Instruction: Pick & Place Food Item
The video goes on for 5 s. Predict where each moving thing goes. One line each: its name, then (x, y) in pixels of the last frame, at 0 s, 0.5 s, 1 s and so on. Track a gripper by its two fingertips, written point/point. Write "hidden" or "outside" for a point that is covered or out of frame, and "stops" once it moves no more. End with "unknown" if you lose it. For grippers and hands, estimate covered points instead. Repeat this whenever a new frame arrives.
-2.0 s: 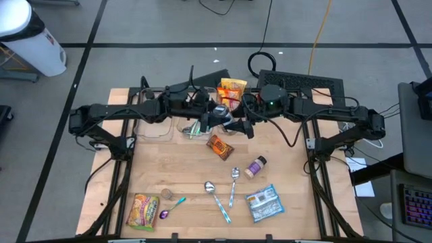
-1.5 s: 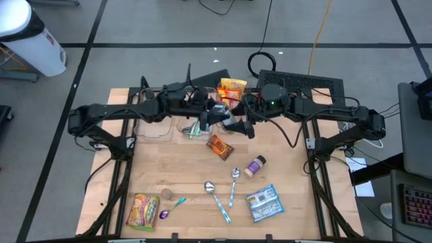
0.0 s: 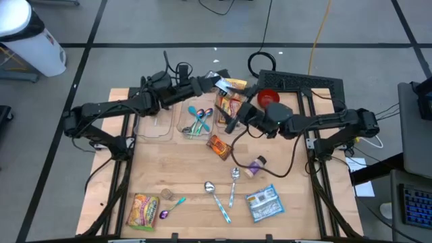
robot's left gripper: (219, 78)/(220, 78) (219, 75)/(217, 74) (220, 77)/(218, 76) (221, 81)/(220, 80) (222, 84)/(221, 84) (222, 85)/(222, 86) (222, 85)/(222, 87) (222, 86)/(223, 91) (222, 85)/(222, 91) stops
robot's right gripper: (217, 101)/(228, 85) (221, 92)/(234, 77) (221, 93)/(233, 79) (221, 96)/(233, 82) stops

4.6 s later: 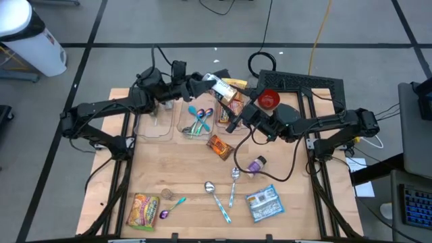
robot's left gripper: (222, 86)/(221, 90) (222, 85)/(220, 88) (222, 87)/(221, 89) (222, 89)/(221, 92) (223, 90)/(221, 93) (223, 92)/(222, 96) (223, 91)/(222, 98) (221, 82)/(218, 90) (219, 75)/(216, 84) (217, 71)/(215, 80) (210, 61)/(209, 71)

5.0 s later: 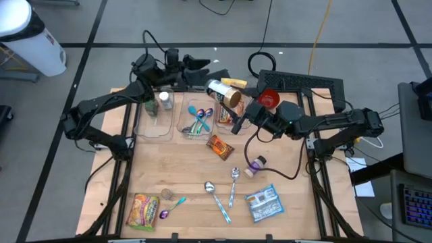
spice jar with tan lid: (223, 92) (227, 97) (225, 106) (226, 107) (227, 109) (228, 110) (233, 103) (239, 96) (242, 90) stops
robot's left gripper: (210, 61)/(209, 71) (200, 61)/(200, 74) (207, 81)/(209, 98) (219, 99)/(219, 116) (225, 108)/(225, 124) (226, 110)/(226, 123) (233, 103)/(233, 115) (241, 97)/(241, 111) (245, 91)/(245, 104) stops
robot's right gripper: (222, 101)/(231, 86) (227, 104)/(234, 90) (227, 112)/(229, 99) (228, 114)/(230, 101) (228, 115)/(229, 103) (228, 116)/(229, 104) (228, 112)/(229, 96) (230, 103)/(230, 86) (233, 101)/(232, 84) stops

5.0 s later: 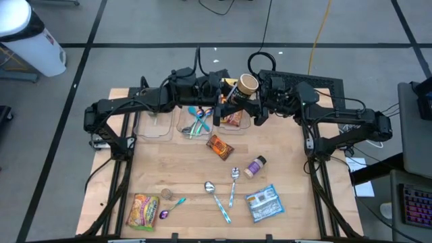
spice jar with tan lid: (243, 89) (246, 90) (242, 97) (237, 104) (232, 112) (232, 111) (232, 113) (232, 114) (232, 113) (206, 103) (181, 93)
robot's left gripper: (244, 90)/(245, 103) (243, 87)/(245, 105) (234, 92)/(235, 109) (232, 90)/(233, 108) (236, 101)/(236, 118) (237, 93)/(238, 111) (238, 102)/(238, 118) (237, 106)/(237, 120) (239, 107)/(238, 120) (229, 99)/(228, 113) (180, 80)/(183, 93)
robot's right gripper: (234, 99)/(233, 86) (236, 98)/(236, 86) (242, 108)/(244, 96) (230, 119)/(231, 108) (228, 122)/(228, 111) (228, 123)/(228, 112) (228, 127)/(227, 115) (228, 127)/(227, 116) (228, 127)/(227, 115) (229, 124)/(229, 109) (233, 116)/(233, 102)

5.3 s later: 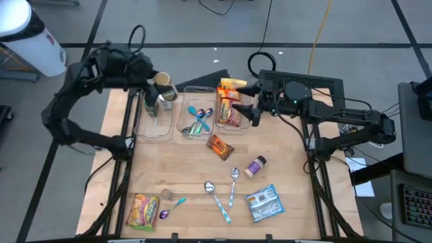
spice jar with tan lid: (165, 86) (160, 96) (155, 106) hidden hidden hidden hidden hidden hidden hidden (164, 111)
robot's left gripper: (165, 76)/(171, 87) (161, 103)/(168, 110) (150, 104)/(160, 107) (151, 107)/(162, 109) (155, 110)/(166, 111) (158, 107)/(170, 108) (159, 107)/(170, 107) (157, 106)/(168, 106) (158, 105)/(171, 105) (158, 104)/(171, 104) (158, 93)/(172, 95)

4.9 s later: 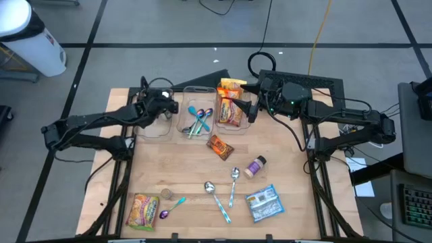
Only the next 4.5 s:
robot's left gripper: (159, 95)/(172, 98) (159, 83)/(171, 85) (168, 77)/(175, 80) (181, 90)/(186, 95) (201, 96)/(203, 103) (203, 99)/(204, 106) (203, 99)/(204, 106) (203, 103)/(202, 111) (204, 112)/(202, 124) (201, 119)/(200, 133)

